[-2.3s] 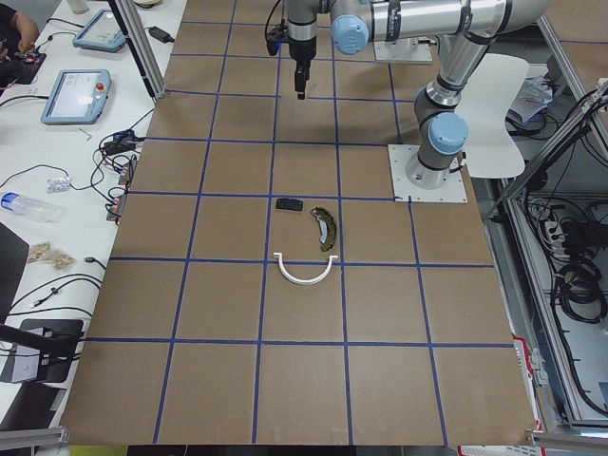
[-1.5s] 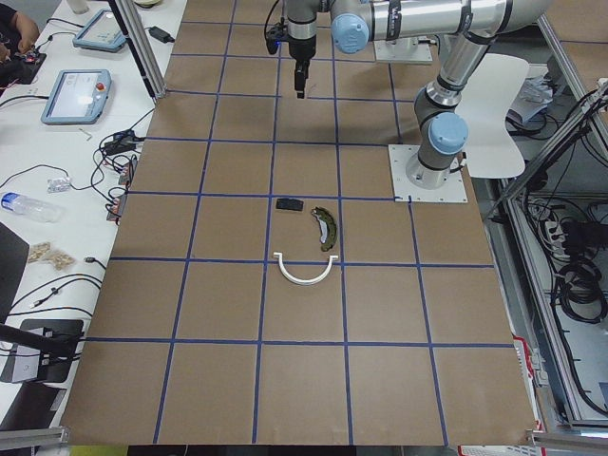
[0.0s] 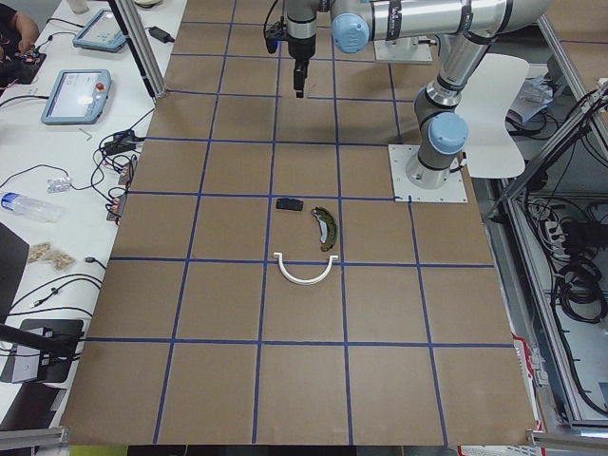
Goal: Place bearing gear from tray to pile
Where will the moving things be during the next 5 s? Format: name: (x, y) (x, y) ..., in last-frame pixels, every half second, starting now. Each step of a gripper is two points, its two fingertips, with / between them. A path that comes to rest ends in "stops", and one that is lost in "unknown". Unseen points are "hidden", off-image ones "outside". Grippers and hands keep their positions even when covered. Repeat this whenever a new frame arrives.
robot's left gripper: (300, 98)/(304, 80) (301, 98)/(305, 80) (302, 98)/(305, 80) (302, 98)/(306, 80) (301, 98)/(305, 80) (299, 100)/(302, 82) (299, 104)/(302, 86) (297, 107)/(300, 89) (293, 106)/(296, 89) (293, 105)/(297, 88) (297, 112)/(301, 96)
robot's right gripper: outside outside outside (288, 1)/outside (295, 44)/(295, 42) (300, 81)/(300, 79) (309, 104)/(309, 101) (294, 89)/(297, 78) (290, 29)/(295, 17) outside outside

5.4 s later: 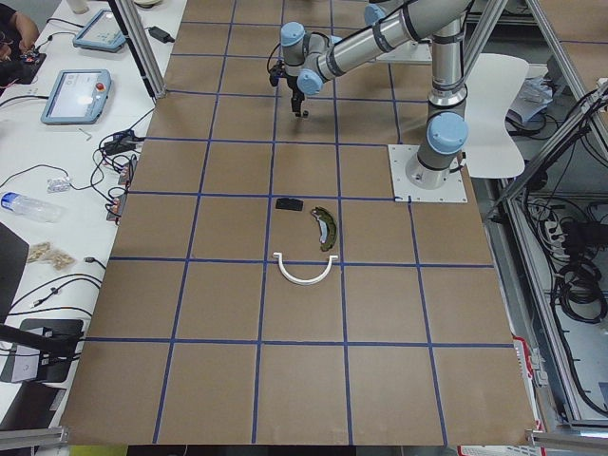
small black bearing gear: (306, 113) (306, 113) (301, 111) (295, 109) (290, 112) (282, 145) (274, 177) (278, 198) (288, 212) (294, 221) (294, 221)
small black bearing gear: hidden hidden hidden hidden hidden hidden (288, 19) (291, 42) (296, 78) (299, 97) hidden
robot's left gripper: (299, 116)/(303, 101) (302, 119)/(305, 105) (305, 120)/(307, 109) (304, 116)/(305, 112) (287, 112)/(288, 108) (269, 141)/(271, 137) (269, 177)/(271, 172) (280, 210)/(282, 204) (291, 224)/(292, 218) (293, 224)/(295, 217) (275, 216)/(282, 196)
robot's right gripper: outside outside outside outside outside outside (289, 6)/(290, 3) (295, 57)/(296, 53) (301, 94)/(301, 90) (294, 97)/(296, 91) (276, 53)/(278, 40)

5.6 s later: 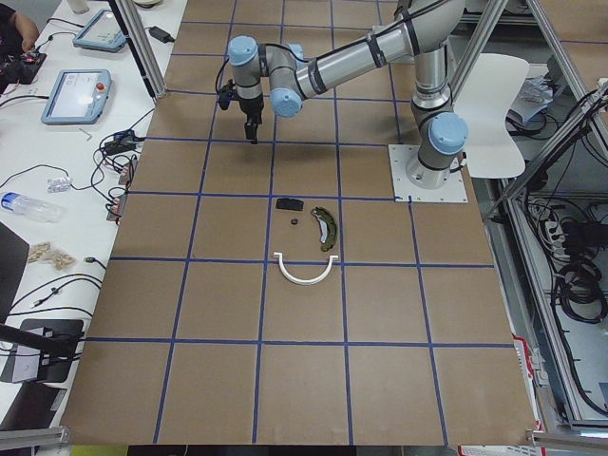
small black bearing gear: hidden hidden (299, 106) (299, 106) (299, 106) (296, 106) (290, 105) (281, 114) (265, 139) (255, 166) (268, 199)
robot's left gripper: (255, 143)/(260, 125) (276, 107)/(280, 90) (293, 107)/(298, 91) (297, 110)/(301, 95) (298, 112)/(301, 100) (298, 112)/(301, 102) (298, 108)/(299, 104) (280, 109)/(281, 105) (259, 125)/(260, 121) (255, 170)/(257, 164) (268, 210)/(269, 204)

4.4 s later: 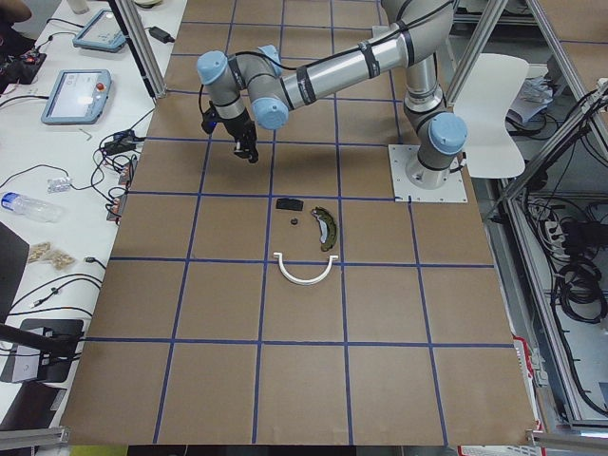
small black bearing gear: (253, 160) (266, 193) (278, 217) (288, 225) (290, 227) stops
robot's left gripper: (254, 161)/(256, 156) (265, 204)/(267, 198) (281, 221)/(282, 215) (288, 227)/(290, 221) (290, 229)/(292, 222) (291, 230)/(292, 222) (277, 226)/(282, 203) (256, 162)/(260, 140) (264, 99)/(268, 80) (282, 74)/(287, 56) (289, 77)/(294, 57)

